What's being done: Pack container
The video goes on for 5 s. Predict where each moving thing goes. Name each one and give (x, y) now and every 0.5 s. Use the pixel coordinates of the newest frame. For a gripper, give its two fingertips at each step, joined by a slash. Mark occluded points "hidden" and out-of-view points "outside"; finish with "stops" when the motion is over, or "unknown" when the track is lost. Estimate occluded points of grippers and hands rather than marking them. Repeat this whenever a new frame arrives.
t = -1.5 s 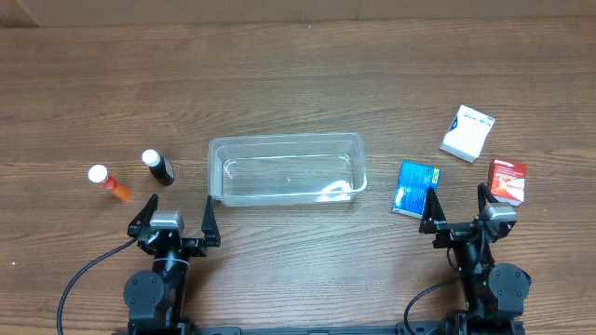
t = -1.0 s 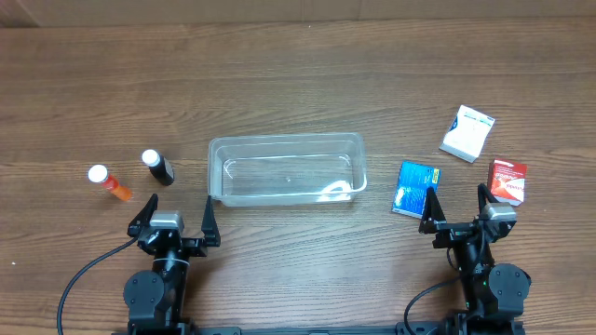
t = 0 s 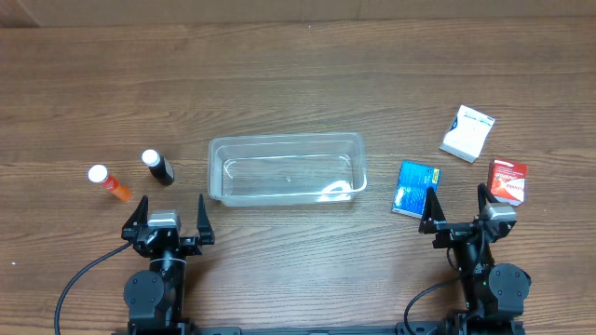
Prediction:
dark bottle with white cap: (158, 167) hidden hidden hidden (158, 167) (161, 170) (189, 160) (230, 147) (233, 160) (230, 163) (227, 162)
robot's left gripper: (147, 198)/(199, 196) (139, 200)/(191, 193) (132, 184)/(187, 173) (109, 174)/(160, 154) (130, 165)/(168, 152) (153, 161)/(169, 157) (167, 135)/(179, 133) (226, 149)/(237, 149) (228, 153)/(238, 153) (214, 156)/(244, 155) (193, 124)/(242, 121)
robot's right gripper: (428, 190)/(476, 187) (424, 185)/(469, 184) (422, 153)/(466, 161) stops

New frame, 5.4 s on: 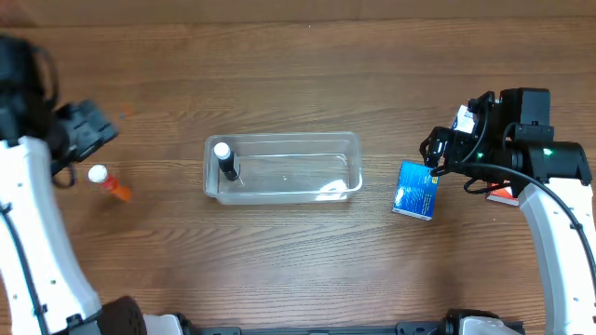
orange tube with white cap: (110, 183) (110, 183) (110, 183) (119, 175) (189, 156) (215, 176) (215, 181) (216, 178) stops
robot's left gripper: (56, 174)/(105, 136) (78, 189)/(119, 157) (102, 189)/(120, 175) (107, 188)/(117, 181) (186, 169)/(199, 166) (211, 181)/(222, 178) (203, 189)/(232, 182) (202, 182)/(233, 174) (175, 152)/(225, 140) (96, 155)/(146, 127) (97, 156)/(147, 128)
robot's right gripper: (421, 151)/(465, 160) (421, 152)/(465, 160) (421, 151)/(465, 159) (421, 150)/(465, 158) (421, 149)/(465, 157) (421, 149)/(465, 157) (421, 149)/(465, 157) (421, 149)/(465, 157) (422, 149)/(467, 159) (435, 139)/(482, 154) (398, 177)/(442, 185)

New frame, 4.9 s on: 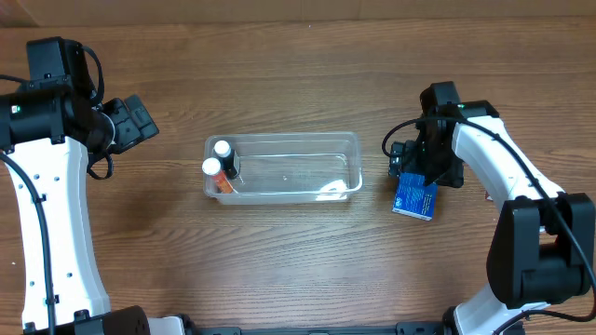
blue box: (415, 190) (415, 190) (417, 191) (365, 157) (340, 156) (339, 169) (338, 172) (333, 175) stops
white box: hidden (468, 133) (468, 133) (468, 133) (468, 133) (468, 133) (468, 133) (468, 133) (466, 134) (444, 119) (371, 126)
robot's right gripper: (394, 176)/(437, 182) (399, 186)/(441, 195) (401, 188)/(435, 195) (391, 144)/(426, 148) (320, 161)/(350, 157) (324, 170)/(356, 166) (322, 166)/(361, 161) (471, 87)/(516, 105) (443, 131)/(484, 144) (449, 133)/(475, 142) (321, 133)/(354, 128)

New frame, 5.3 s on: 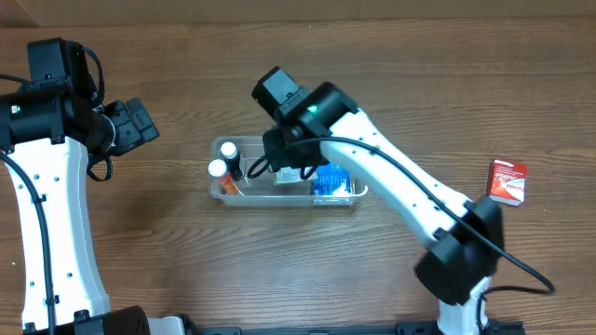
white box: (292, 161) (291, 174) stops
red box: (507, 182) (507, 182) (507, 182) (507, 182) (499, 181) (483, 169) (368, 157) (329, 162) (327, 175) stops
robot's left gripper: (98, 157)/(148, 131) (98, 158)/(148, 131) (97, 158)/(149, 133) (97, 157)/(148, 131) (97, 157)/(148, 132) (97, 158)/(148, 132) (97, 158)/(148, 132) (97, 158)/(148, 132) (98, 159)/(149, 134) (94, 153)/(151, 135) (114, 212)/(169, 195)
robot's right gripper: (277, 164)/(307, 158) (274, 184)/(315, 180) (399, 81)/(451, 100) (486, 166)/(531, 183) (480, 173)/(514, 185) (468, 161)/(493, 172) (327, 146)/(354, 140) (316, 174)/(346, 170) (339, 110)/(388, 111) (418, 103)/(468, 113) (419, 180)/(469, 191)

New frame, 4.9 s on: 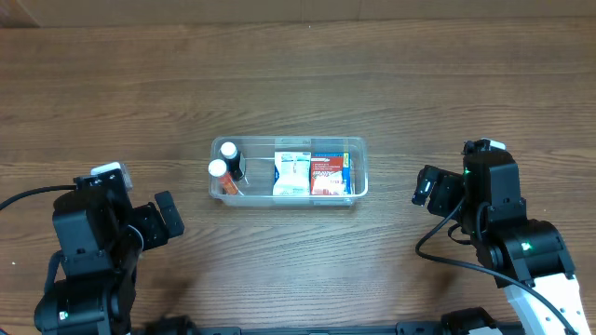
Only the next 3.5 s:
robot's left gripper: (114, 212)/(169, 196) (115, 212)/(170, 195) (116, 212)/(170, 196) (116, 212)/(170, 196) (120, 211)/(175, 196) (145, 206)/(194, 197) (148, 200)/(197, 194) (148, 200)/(197, 194)
robot's right gripper: (420, 179)/(469, 190) (414, 176)/(463, 187) (413, 197)/(457, 197) (404, 201)/(454, 189) stops

